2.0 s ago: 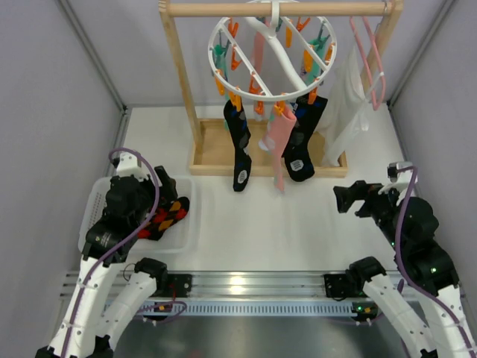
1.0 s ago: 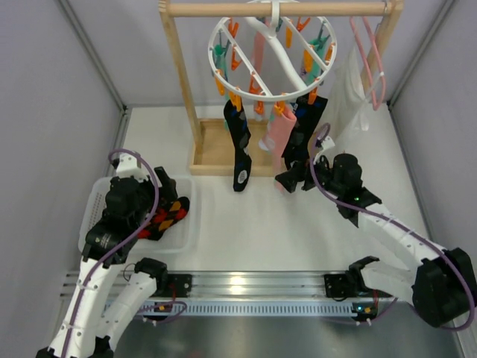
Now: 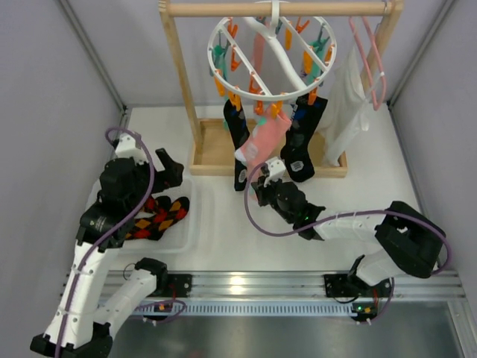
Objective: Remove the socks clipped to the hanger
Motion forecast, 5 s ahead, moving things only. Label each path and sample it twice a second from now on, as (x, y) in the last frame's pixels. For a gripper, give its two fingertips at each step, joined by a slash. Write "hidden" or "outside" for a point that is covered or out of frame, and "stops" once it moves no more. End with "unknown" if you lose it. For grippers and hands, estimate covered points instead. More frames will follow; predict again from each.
pink dotted sock: (261, 145) (244, 145) (236, 145) hidden (232, 158) (230, 179) (235, 207) (226, 210) (193, 199) (168, 195) (163, 203)
black patterned sock: (239, 145) (237, 137) (232, 130) (225, 129) stops
teal patterned sock: (223, 82) (231, 75) (239, 70) (241, 67) (240, 67) (240, 67) (239, 72) (238, 78) stops
robot's left gripper: (155, 172)/(181, 166) (187, 138)/(218, 139) (213, 116)/(249, 121) (230, 108)/(255, 113) (229, 106)/(247, 109) (235, 103)/(243, 104) (224, 119)/(245, 122) (170, 162)/(202, 164) (127, 184)/(156, 175) (95, 198)/(118, 176) (85, 207)/(105, 183)
robot's right gripper: (252, 182)/(252, 182) (226, 189)/(226, 189) (217, 190)/(218, 190) (213, 195)/(214, 195) (212, 197)/(213, 197) (212, 203)/(212, 203) (233, 220)/(233, 219) (235, 217)/(235, 217) (191, 198)/(191, 197) (157, 185)/(157, 185) (154, 200)/(163, 183)

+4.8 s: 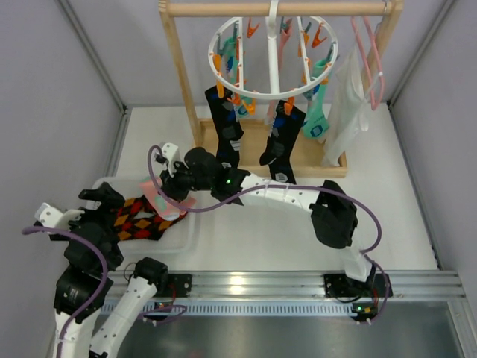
pink dotted sock: (164, 198) (162, 212) (161, 220) (162, 222) (162, 222) (160, 220) (158, 218) stops
black patterned sock: (226, 132) (226, 132) (226, 132) (226, 132) (228, 135) (244, 138) (270, 143) (297, 147) (302, 151) (304, 153) (305, 158)
teal patterned sock: (236, 78) (236, 78) (236, 78) (236, 78) (236, 78) (233, 87) (228, 103) (222, 119) (229, 124) (231, 126) (225, 124)
robot's left gripper: (84, 208)/(104, 183) (103, 192)/(128, 172) (179, 167)/(201, 164) (209, 151)/(228, 152) (226, 136)/(233, 139) (243, 147)/(243, 147) (270, 165)/(270, 165) (295, 177)/(295, 177) (305, 177)/(305, 177) (308, 178)/(308, 178) (309, 178)/(309, 178)
robot's right gripper: (158, 193)/(160, 190) (173, 205)/(186, 183) (254, 190)/(277, 173) (286, 218)/(302, 194) (281, 225)/(295, 200) (287, 206)/(304, 185) (298, 155)/(322, 145) (283, 110)/(316, 103) (280, 113)/(309, 103) (285, 111)/(309, 103) (287, 109)/(302, 104)

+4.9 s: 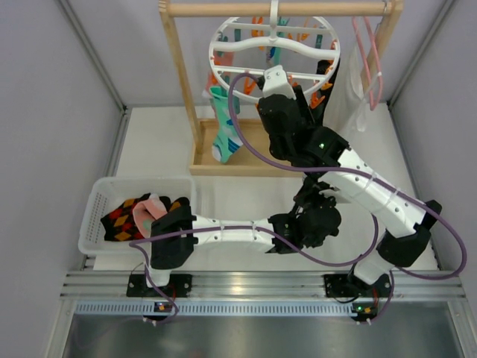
pink dotted sock: (155, 216) (155, 216) (155, 216) (157, 220) (159, 224) (162, 227) (164, 230) (164, 231) (164, 231) (160, 230) (159, 229)
black patterned sock: (304, 153) (306, 176) (264, 192) (210, 196) (165, 205) (144, 214) (134, 211) (129, 207) stops
teal patterned sock: (225, 125) (227, 122) (228, 120) (228, 119) (228, 120) (228, 120) (228, 120) (229, 118) (231, 116) (260, 121) (289, 140)
robot's left gripper: (309, 178)/(309, 178) (310, 181)/(311, 181) (269, 180)/(269, 180) (197, 167)/(197, 167) (134, 173)/(134, 173) (118, 197)/(138, 175) (204, 162)/(229, 158) (221, 143)/(248, 141) (230, 130)/(230, 130) (274, 147)/(274, 147) (297, 162)/(297, 162)
robot's right gripper: (287, 109)/(303, 104) (290, 104)/(297, 102) (285, 112)/(303, 107) (292, 138)/(321, 129) (294, 155)/(321, 145) (307, 172)/(333, 161) (311, 194)/(334, 179) (314, 202)/(335, 185) (303, 207)/(322, 188) (342, 182)/(360, 162) (290, 129)/(318, 115)

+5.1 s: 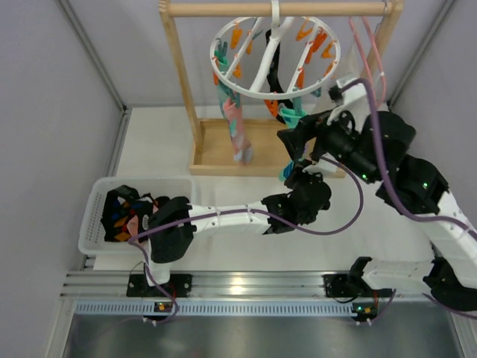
teal patterned sock: (292, 143) (289, 139) (274, 142) (268, 144) (263, 147) (257, 151) (254, 153) (251, 154) stops
robot's left gripper: (297, 162)/(297, 162) (293, 167)/(293, 167) (282, 171)/(282, 171) (273, 172)/(273, 172) (270, 172)/(270, 172) (258, 170)/(258, 170) (255, 171)/(255, 171) (254, 172)/(254, 172) (255, 173)/(255, 173) (258, 175)/(258, 175) (260, 176)/(260, 176)
robot's right gripper: (280, 130)/(308, 116) (280, 118)/(305, 107) (263, 120)/(282, 109) (254, 117)/(273, 105) (250, 115)/(270, 105) (248, 116)/(271, 106) (253, 111)/(275, 102) (251, 107)/(269, 101) (247, 109)/(262, 104) (250, 102)/(262, 99) (248, 104)/(255, 102)

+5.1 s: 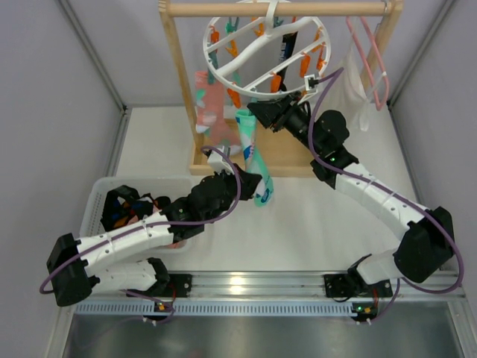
round white clip hanger: (267, 49) (268, 49) (264, 48) (262, 47) (266, 50) (267, 51) (263, 52) (257, 52) stops
robot's left gripper: (260, 176)/(260, 176) (261, 177)/(261, 177) (259, 177)/(259, 177) (261, 179)/(261, 179) (259, 178)/(259, 178) (251, 177)/(251, 177) (250, 177)/(250, 177) (249, 177)/(249, 177) (248, 179)/(248, 179) stops
robot's right gripper: (249, 104)/(253, 102) (249, 104)/(253, 103) (249, 102)/(252, 102) (245, 99)/(252, 101) (243, 107)/(252, 108) (242, 108)/(248, 105) (240, 103)/(243, 102) (241, 103)/(244, 101) (242, 97)/(246, 96) stops

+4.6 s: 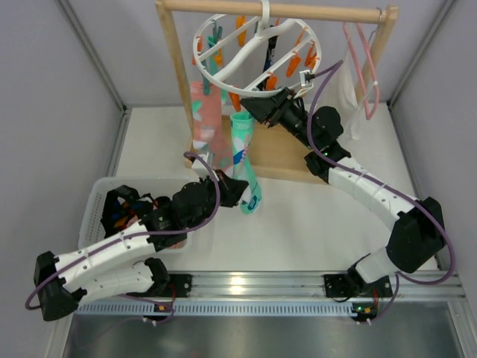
robot's right gripper: (242, 99)/(246, 98) (243, 100)/(248, 99) (249, 103)/(252, 101) (251, 104)/(255, 103) (251, 104)/(255, 104) (251, 105)/(255, 104) (251, 120)/(260, 114) (252, 110)/(259, 107) (251, 103)/(254, 101) (250, 100)/(252, 99) (252, 98)/(253, 97)

